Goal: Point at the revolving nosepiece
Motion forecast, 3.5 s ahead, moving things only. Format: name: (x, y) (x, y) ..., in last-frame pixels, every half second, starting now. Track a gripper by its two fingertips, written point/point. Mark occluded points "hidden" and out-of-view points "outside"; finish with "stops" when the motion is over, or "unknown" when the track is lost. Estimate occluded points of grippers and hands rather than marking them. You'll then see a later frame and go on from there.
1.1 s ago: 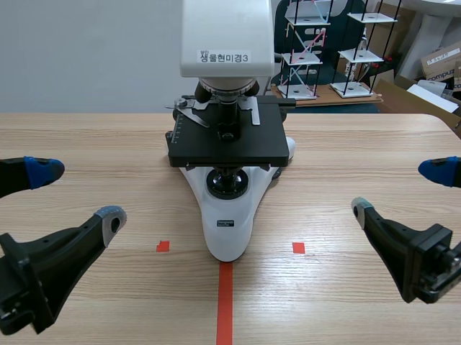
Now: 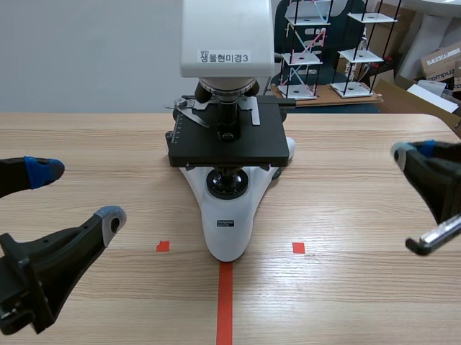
robot's right gripper: (413, 142)/(413, 142) (404, 35)/(405, 35) (359, 47)/(359, 47) (327, 58)/(327, 58) (322, 60)/(322, 60) (322, 60)/(322, 59) stops

